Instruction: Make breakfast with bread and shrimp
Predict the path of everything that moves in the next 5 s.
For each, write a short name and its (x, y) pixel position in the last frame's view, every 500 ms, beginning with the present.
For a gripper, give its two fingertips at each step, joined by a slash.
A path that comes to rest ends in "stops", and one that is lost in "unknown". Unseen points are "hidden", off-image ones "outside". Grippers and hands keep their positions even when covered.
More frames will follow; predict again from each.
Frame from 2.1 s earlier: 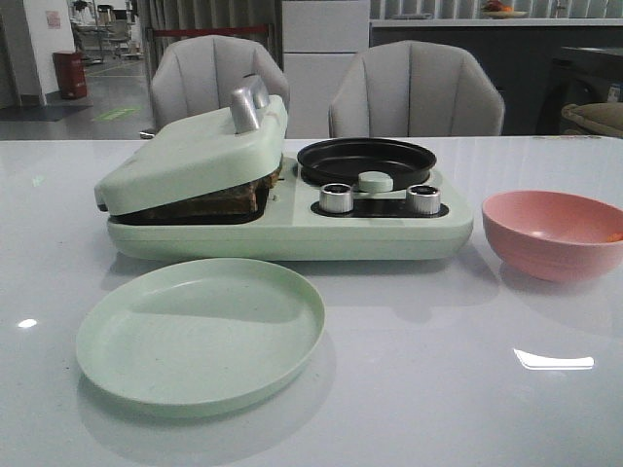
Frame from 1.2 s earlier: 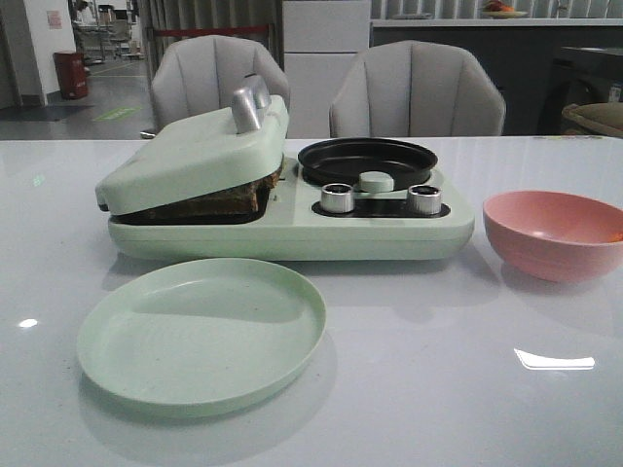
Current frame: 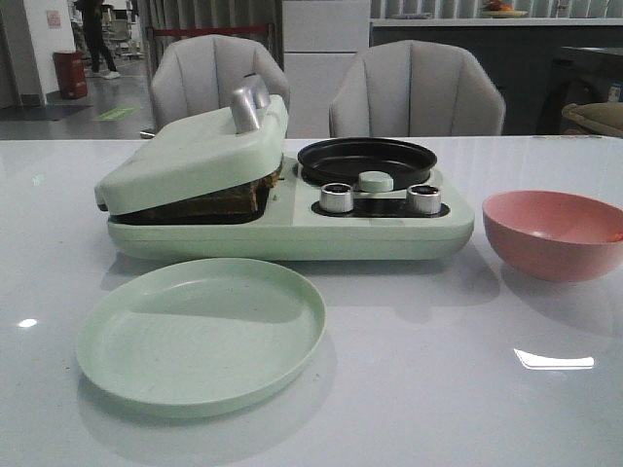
pink bowl: (557, 235) (557, 235) (557, 235) (557, 235) (545, 223) (539, 204) (497, 68) (389, 33) (382, 59) (376, 59) (351, 80)
shrimp: hidden hidden hidden hidden hidden hidden hidden hidden (367, 100) (368, 106) (347, 139)
shrimp: (607, 243) (607, 243) (607, 243) (607, 243) hidden hidden hidden hidden (403, 93) (404, 98) (382, 127)
robot's right gripper: outside outside (618, 180)/outside (578, 234)/(618, 246) (580, 233)/(597, 239) (575, 225)/(591, 231) (535, 65)/(549, 70) (405, 27)/(420, 30) (424, 58)/(440, 56) (405, 34)/(420, 26) (379, 45)/(392, 31)

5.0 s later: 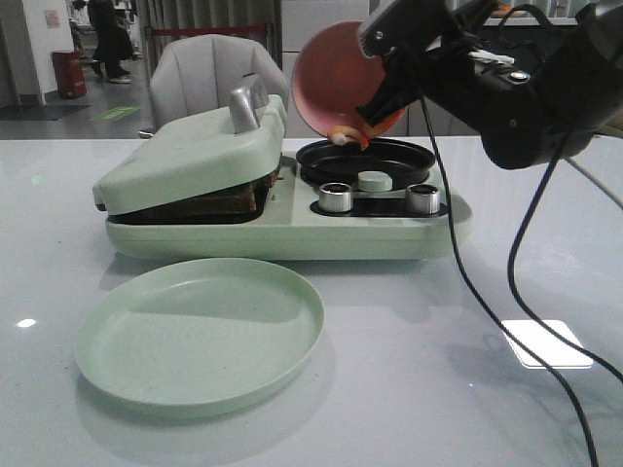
pink bowl: (350, 81) (355, 73) (363, 23) (401, 6) (475, 38) (565, 110) (566, 213) (568, 238) stops
shrimp: (348, 136) (335, 167) stops
shrimp: (383, 123) (371, 174) stops
robot's right gripper: (379, 45)/(392, 31) (385, 35)/(399, 23) (395, 18)/(409, 23) outside (514, 12)/(537, 14) outside outside (621, 243)/outside (615, 160)/outside outside outside

